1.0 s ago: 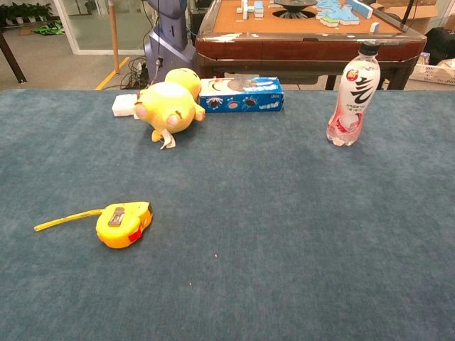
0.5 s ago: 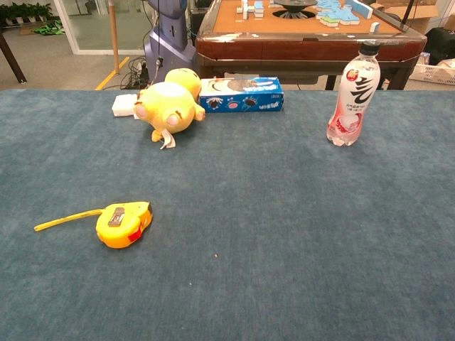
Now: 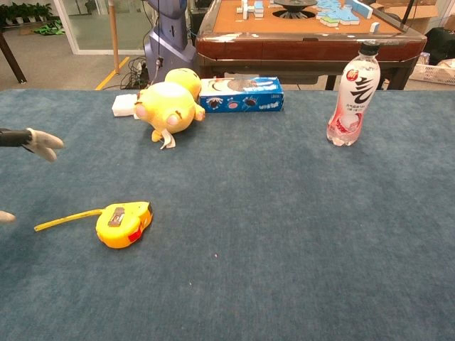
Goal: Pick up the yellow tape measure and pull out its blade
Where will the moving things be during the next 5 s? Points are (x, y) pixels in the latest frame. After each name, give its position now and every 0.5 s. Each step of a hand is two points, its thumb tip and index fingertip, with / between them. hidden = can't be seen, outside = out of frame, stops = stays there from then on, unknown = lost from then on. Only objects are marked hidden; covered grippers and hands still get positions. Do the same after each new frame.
yellow tape measure: (123, 224) (123, 224) (123, 224) (124, 222) (126, 218) (128, 212) (128, 212) (128, 212) (128, 187) (139, 148) (163, 119)
left robot hand: (14, 217)/(63, 146) (78, 244)/(124, 171) (95, 234)/(134, 172) (99, 236)/(137, 173) (117, 236)/(152, 173) (100, 229)/(136, 170) (108, 237)/(143, 188) (113, 239)/(141, 195) (120, 213)/(140, 168) (133, 176)/(150, 126) (158, 151)/(172, 94)
right robot hand: outside outside outside outside outside outside outside outside outside (429, 99)/(409, 62) (363, 107)/(346, 70)

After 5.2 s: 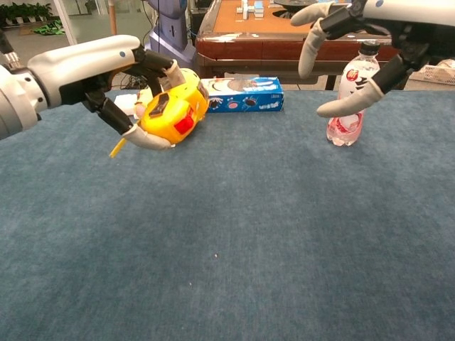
yellow tape measure: (173, 112) (190, 113) (199, 111) (200, 112) (202, 116) (198, 120) (192, 124) (191, 125) (192, 124) (178, 125) (142, 139)
left robot hand: (170, 146)/(183, 87) (187, 146)/(198, 90) (195, 146)/(207, 86) (196, 147)/(209, 87) (198, 150)/(210, 91) (193, 152)/(206, 95) (187, 154)/(198, 99) (186, 154)/(196, 100) (187, 152)/(198, 99) (171, 154)/(183, 104) (132, 168)/(149, 119)
right robot hand: (318, 112)/(304, 76) (271, 114)/(257, 77) (246, 114)/(234, 80) (239, 123)/(227, 87) (235, 126)/(223, 89) (239, 129)/(229, 101) (246, 129)/(241, 109) (249, 128)/(253, 111) (250, 115)/(259, 106) (264, 98)/(272, 91) (317, 65)/(323, 58)

